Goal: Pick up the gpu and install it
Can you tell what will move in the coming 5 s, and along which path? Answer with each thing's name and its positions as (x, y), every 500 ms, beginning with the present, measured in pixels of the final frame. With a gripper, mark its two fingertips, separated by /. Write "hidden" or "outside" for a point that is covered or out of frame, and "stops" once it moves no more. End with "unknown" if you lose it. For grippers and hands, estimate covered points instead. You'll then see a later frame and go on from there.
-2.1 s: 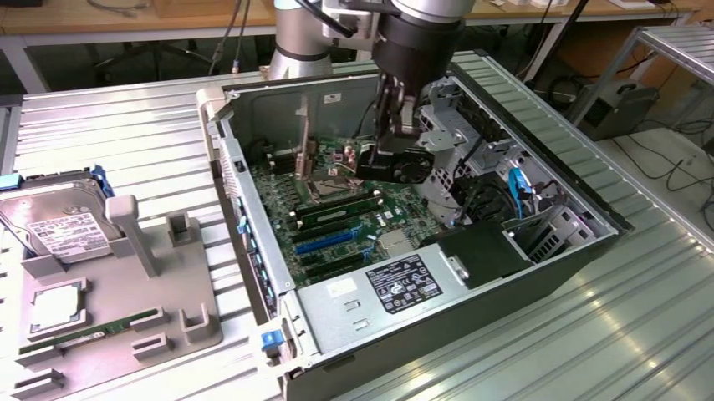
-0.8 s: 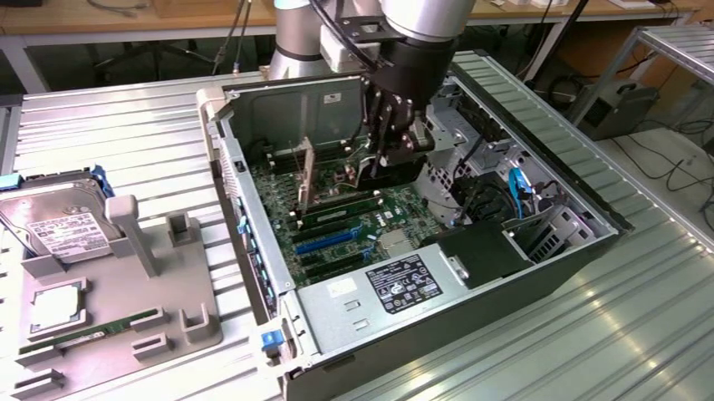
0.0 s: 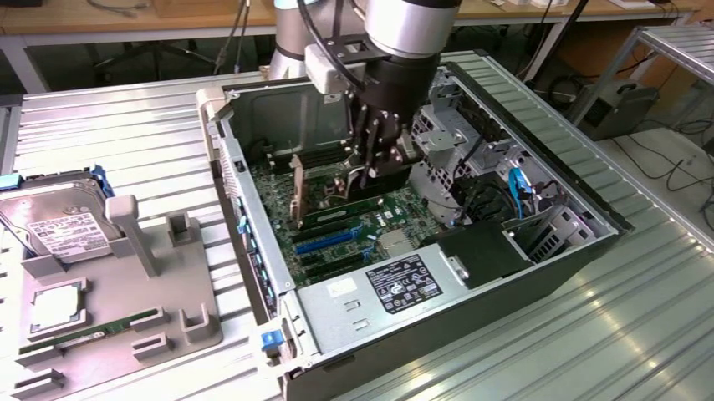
graphics card: (353, 188) (346, 194) (340, 200) (335, 205) (330, 209) (330, 217) (330, 221) (330, 224) stops
black robot gripper: (375, 179)/(371, 173) (367, 186)/(364, 179) (360, 192)/(357, 185) (355, 197)/(351, 190) (349, 203)/(346, 196) (349, 210)/(345, 203) (349, 215)/(345, 208) (349, 218)/(346, 212) (348, 218)/(345, 212) (345, 222)/(342, 215) (342, 225)/(339, 219)

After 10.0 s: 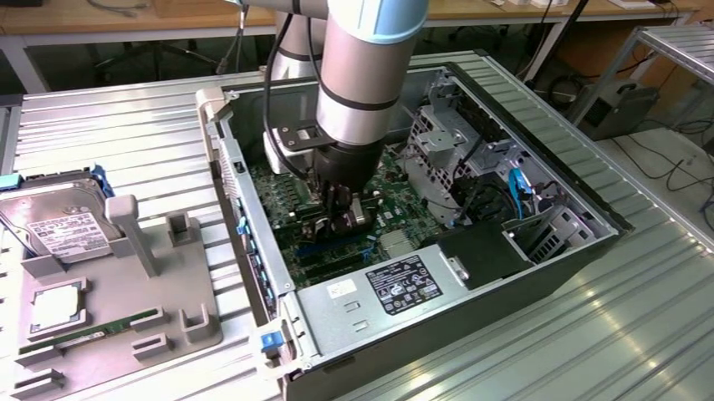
black robot gripper: (341, 231)/(338, 224) (341, 231)/(338, 224) (341, 231)/(338, 224) (341, 231)/(338, 224) (343, 231)/(337, 215) (345, 225)/(338, 206) (343, 219)/(337, 204) (340, 215)/(336, 204) stops

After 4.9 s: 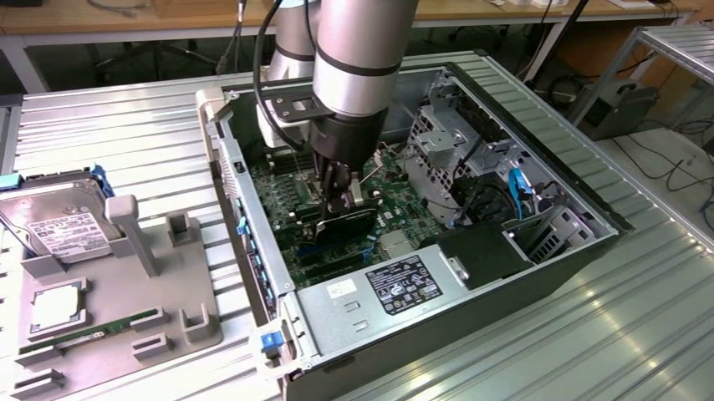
black robot gripper: (337, 213)/(335, 208) (335, 211)/(333, 207) (331, 212)/(329, 208) (329, 214)/(327, 210) (328, 215)/(325, 210) (327, 214)/(325, 210) (326, 214)/(324, 209) (326, 214)/(324, 209) (325, 213)/(323, 208) (325, 209)/(322, 205) (324, 206)/(322, 201)

